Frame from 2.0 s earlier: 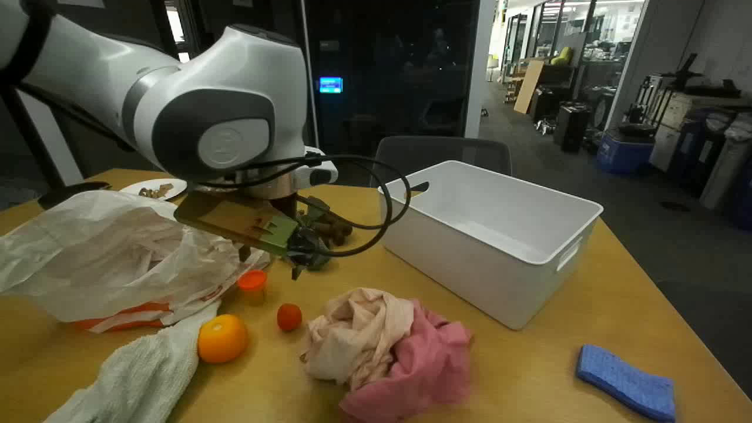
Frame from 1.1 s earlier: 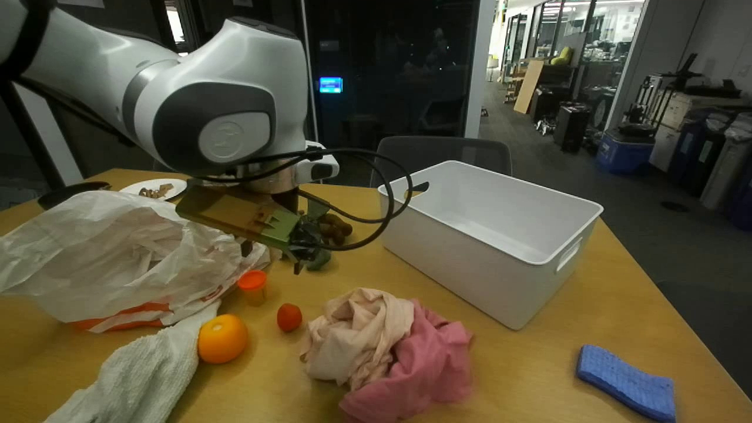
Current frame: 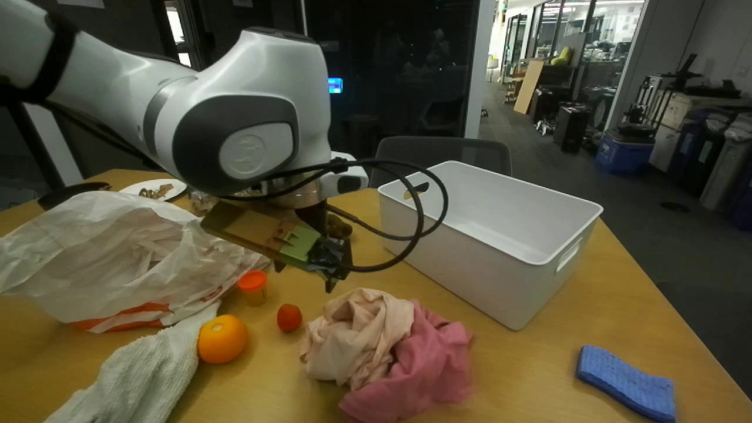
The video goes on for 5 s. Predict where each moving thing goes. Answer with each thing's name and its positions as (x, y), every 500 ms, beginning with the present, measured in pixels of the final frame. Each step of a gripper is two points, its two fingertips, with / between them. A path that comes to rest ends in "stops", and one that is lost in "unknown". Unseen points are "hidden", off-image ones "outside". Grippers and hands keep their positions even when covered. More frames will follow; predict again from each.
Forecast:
beige cloth: (356, 336) (357, 337) (374, 345) (379, 345) (383, 336) (386, 281) (320, 246) (248, 212) (163, 204) (111, 211) (103, 228)
pink cloth: (414, 363) (415, 364) (430, 371) (434, 373) (434, 371) (432, 365) stops
gripper: (329, 289)/(283, 272) (350, 335)/(304, 312) (392, 354)/(345, 343) (391, 359)/(363, 352) (385, 343)/(379, 341) (385, 269)/(379, 267) (342, 213)/(336, 211) (258, 186)/(251, 186) (161, 179)/(153, 181) (103, 187)/(94, 190) (96, 179)/(88, 182)

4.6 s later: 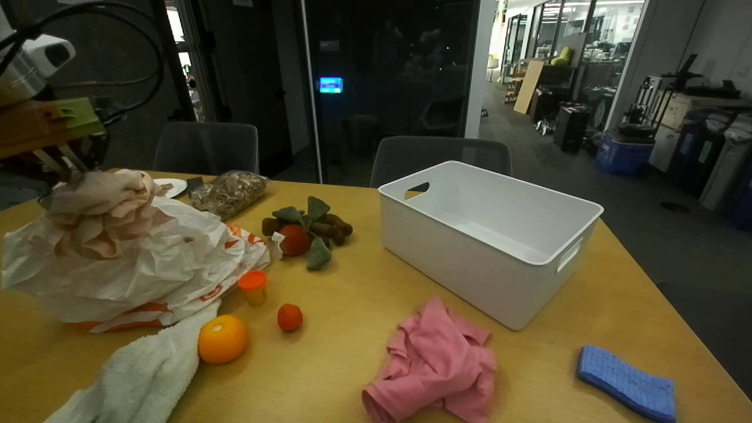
beige cloth: (101, 213) (104, 232) (106, 250) (113, 264) (139, 258) (148, 268) stops
gripper: (97, 183)/(89, 186) (104, 187)/(96, 190) (124, 239)/(116, 241) (120, 239)/(113, 242) (152, 240)/(146, 243) (166, 267)/(159, 269) (169, 239)/(137, 251) (200, 199)/(146, 209) (265, 221)/(213, 218) (348, 253)/(302, 236) (424, 307)/(383, 280)

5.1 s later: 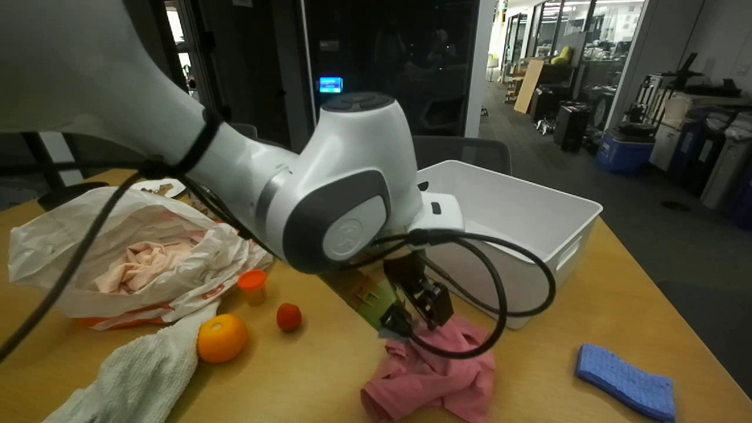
pink cloth: (432, 364) (438, 375) (427, 369) (392, 346) (314, 293) (235, 239) (144, 216) (71, 245) (87, 272) (108, 277) (112, 287)
gripper: (433, 326)/(392, 296) (452, 373)/(413, 340) (449, 378)/(422, 356) (427, 357)/(419, 350) (374, 273)/(371, 271) (282, 201)/(279, 200) (167, 188)/(162, 188) (87, 218)/(81, 218) (118, 254)/(113, 254) (138, 256)/(133, 256) (137, 269)/(132, 268)

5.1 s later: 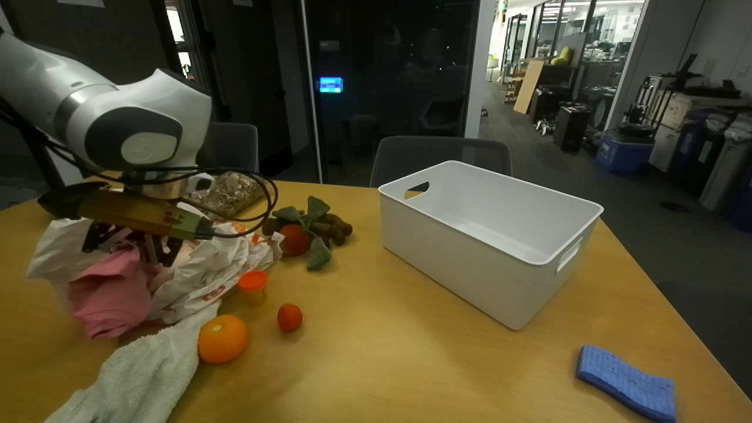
pink cloth: (112, 289) (104, 288) (126, 255) (129, 259) stops
white plastic bag with orange print: (146, 267) (141, 266) (140, 256) (138, 254) stops
gripper: (133, 274)/(128, 273) (114, 274)/(109, 275) (134, 241)/(129, 242) (122, 236)/(117, 238) (154, 253)/(151, 254) (168, 266)/(165, 267) (167, 256)/(141, 258) (167, 227)/(114, 224) (182, 223)/(125, 213) (174, 230)/(115, 219) (182, 301)/(124, 289)

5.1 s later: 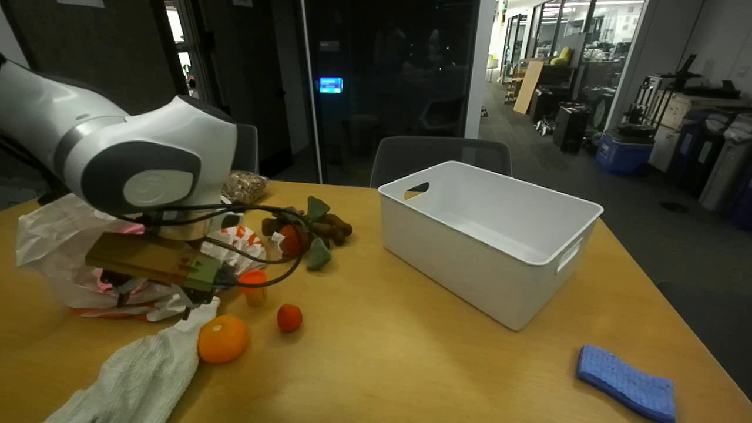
white towel: (136, 378) (136, 378) (136, 378) (136, 379) (136, 384) (122, 389) (99, 376) (80, 332) (86, 259) (88, 217) (76, 216)
gripper: (185, 317)/(126, 307) (184, 346)/(120, 334) (160, 393)/(93, 374) (196, 391)/(131, 385) (192, 391)/(157, 389) (131, 419)/(114, 418) (124, 372)/(106, 373) (92, 304)/(74, 309) (90, 208)/(75, 214) (87, 174)/(75, 180) (75, 178)/(63, 184)

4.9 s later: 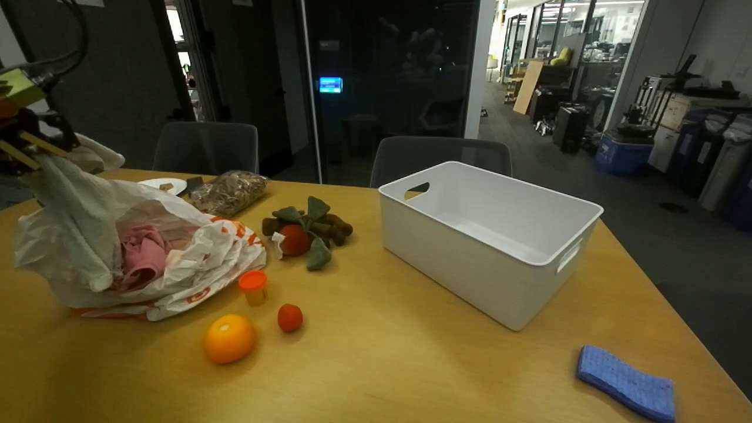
pink cloth: (133, 261) (133, 261) (134, 262) (138, 264) (140, 260) (140, 261) (139, 264) (139, 267) (136, 279) (129, 287) (125, 284)
white towel: (80, 209) (64, 234) (77, 252) (99, 254) (114, 234) (116, 233) (114, 241) (116, 247) (123, 262) (119, 269) (110, 266)
white plastic bag with orange print: (135, 250) (136, 251) (141, 252) (148, 254) (144, 253) (142, 253) (142, 254) (143, 255) (148, 262) stops
gripper: (74, 170)/(63, 177) (58, 199)/(46, 204) (82, 217)/(70, 222) (134, 213)/(125, 219) (135, 188)/(127, 195) (112, 159)/(105, 168) (117, 187)/(110, 195) (120, 199)/(112, 206) (182, 238)/(173, 244) (177, 270)/(168, 276) (181, 236)/(173, 243)

